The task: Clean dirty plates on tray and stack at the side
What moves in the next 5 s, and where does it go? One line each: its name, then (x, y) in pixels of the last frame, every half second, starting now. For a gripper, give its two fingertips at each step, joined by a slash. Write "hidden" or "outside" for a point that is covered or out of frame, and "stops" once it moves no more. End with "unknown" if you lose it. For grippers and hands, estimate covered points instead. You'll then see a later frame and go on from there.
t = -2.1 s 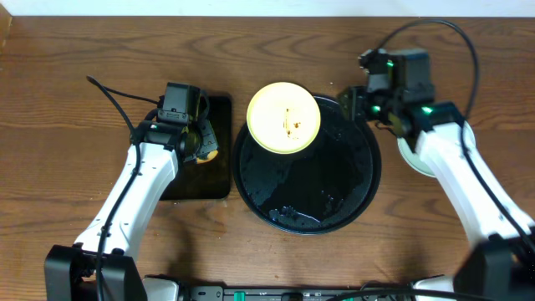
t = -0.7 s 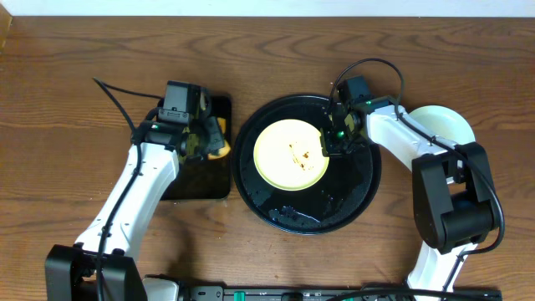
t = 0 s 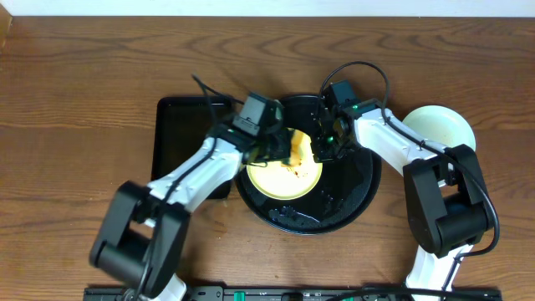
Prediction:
green and yellow sponge: (291, 148) (301, 162) (297, 162) (274, 159) (234, 147) (214, 145) (198, 147) (189, 146) (194, 150) (197, 151) (198, 150)
robot's left gripper: (287, 148)/(288, 148) (305, 163)/(306, 163) (291, 162)/(292, 162) (266, 157)/(267, 157) (230, 140)/(232, 140) (203, 132)/(204, 132) (189, 152)/(190, 152) (174, 138)/(176, 138) (191, 152)/(192, 151) (194, 150)/(195, 150) (183, 147)/(205, 148)

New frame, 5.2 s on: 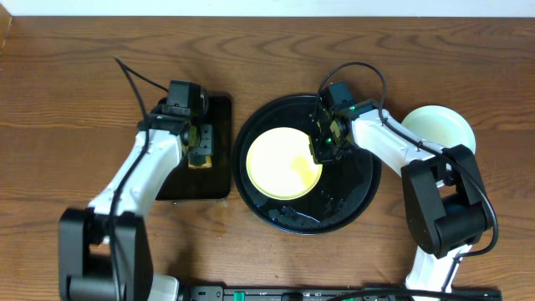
yellow plate: (284, 164) (288, 160) (306, 142) (357, 101) (355, 102) (361, 98) (401, 99) (421, 111) (429, 126) (437, 141) (437, 142)
robot's left gripper: (180, 141)/(203, 142) (171, 148)/(196, 147) (171, 152)/(195, 151) (171, 152)/(196, 151) (171, 152)/(196, 151) (171, 152)/(196, 151) (171, 152)/(196, 151) (171, 152)/(196, 150) (171, 152)/(196, 150) (165, 168)/(197, 166) (158, 176)/(194, 172)
robot's right gripper: (318, 158)/(319, 158) (318, 157)/(318, 157) (341, 131)/(341, 131) (402, 94)/(402, 94) (390, 89)/(390, 89) (395, 89)/(395, 89) (440, 103)/(440, 103) (494, 132)/(494, 132) (472, 132)/(485, 142) (397, 146)/(432, 159) (397, 152)/(438, 160)

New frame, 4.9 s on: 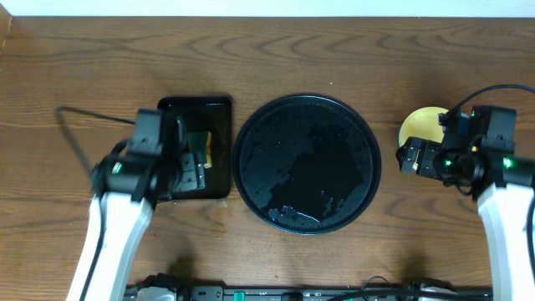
robot's left gripper: (160, 176)/(196, 172) (144, 199)/(182, 195) (142, 201)/(180, 197) (142, 201)/(180, 197) (142, 201)/(180, 197) (142, 201)/(180, 197) (142, 201)/(180, 197) (142, 201)/(180, 197) (142, 202)/(180, 198) (140, 198)/(175, 191) (148, 173)/(182, 169)
robot's right gripper: (398, 153)/(439, 162) (393, 171)/(438, 172) (393, 172)/(438, 174) (393, 173)/(438, 174) (397, 166)/(445, 164) (393, 167)/(442, 160) (385, 174)/(431, 168) stops

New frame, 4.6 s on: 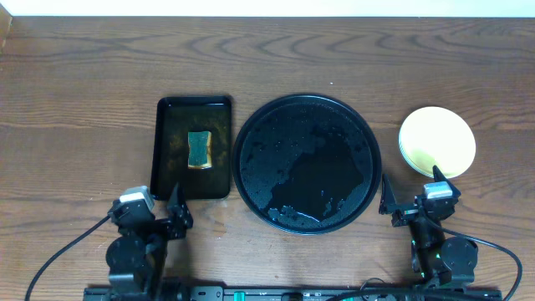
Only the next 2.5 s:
robot's left gripper: (142, 192)/(176, 186) (149, 173)/(183, 170) stops

